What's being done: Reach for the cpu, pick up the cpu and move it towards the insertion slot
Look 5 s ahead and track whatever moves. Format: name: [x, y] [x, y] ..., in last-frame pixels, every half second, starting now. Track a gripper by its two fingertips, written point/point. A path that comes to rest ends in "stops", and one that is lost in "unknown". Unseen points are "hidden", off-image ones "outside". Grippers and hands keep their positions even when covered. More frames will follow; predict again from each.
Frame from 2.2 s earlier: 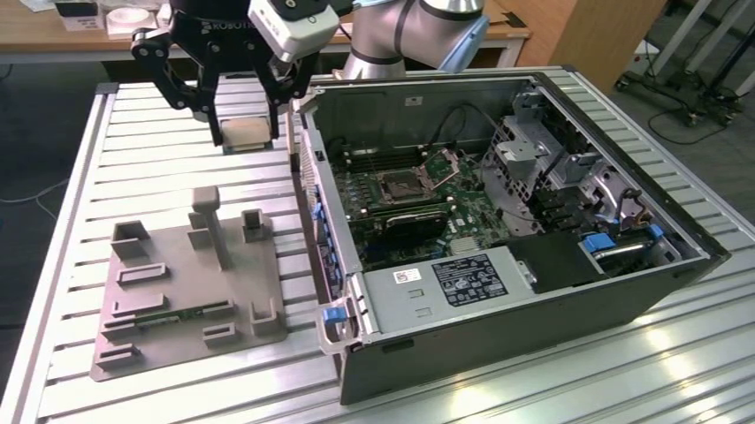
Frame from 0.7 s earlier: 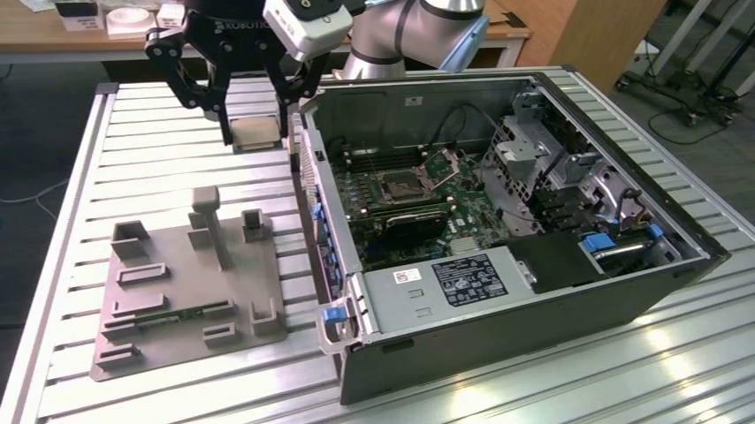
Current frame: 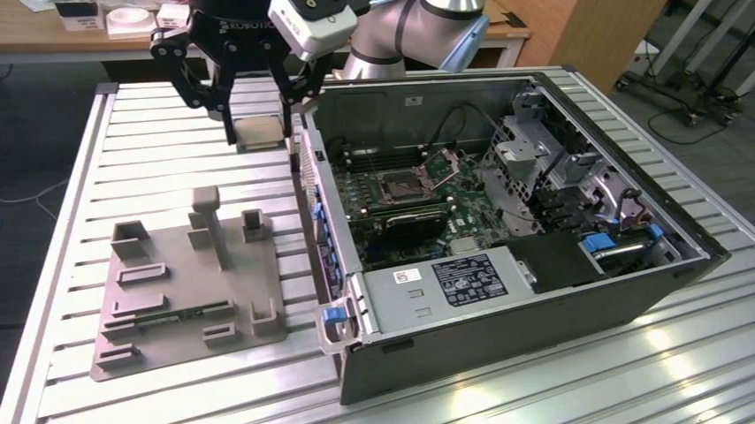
square silver CPU chip: [260, 132] [262, 131] [266, 131] [269, 131] [272, 131] [275, 131] [279, 131] [282, 131] [286, 131] [289, 130] [292, 129]
gripper: [320, 188]/[277, 195] [323, 188]/[280, 195] [325, 188]/[283, 194] [328, 187]/[286, 194] [331, 187]/[289, 194] [333, 187]/[291, 193] [336, 186]/[294, 193] [339, 186]/[298, 192] [342, 186]/[301, 192] [345, 185]/[304, 192] [349, 185]/[307, 191]

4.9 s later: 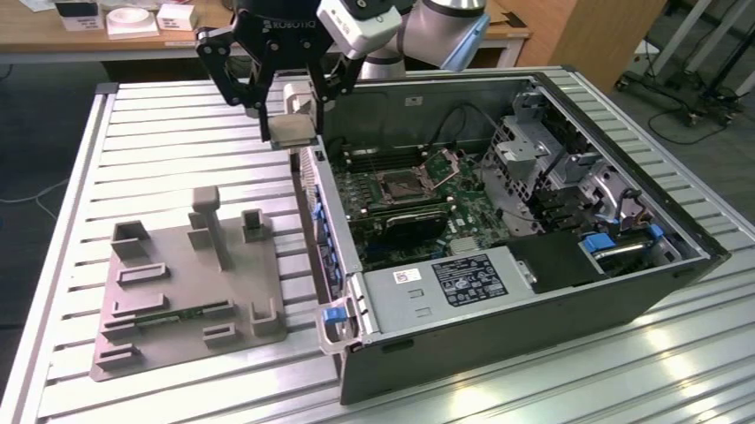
square silver CPU chip: [291, 130] [296, 129] [300, 128] [302, 128] [305, 128] [307, 128] [309, 128] [312, 128] stops
gripper: [348, 185]/[307, 191] [351, 184]/[310, 191] [355, 184]/[315, 190] [356, 184]/[316, 190] [357, 184]/[316, 190] [360, 183]/[320, 190] [364, 183]/[323, 189] [366, 183]/[326, 189] stops

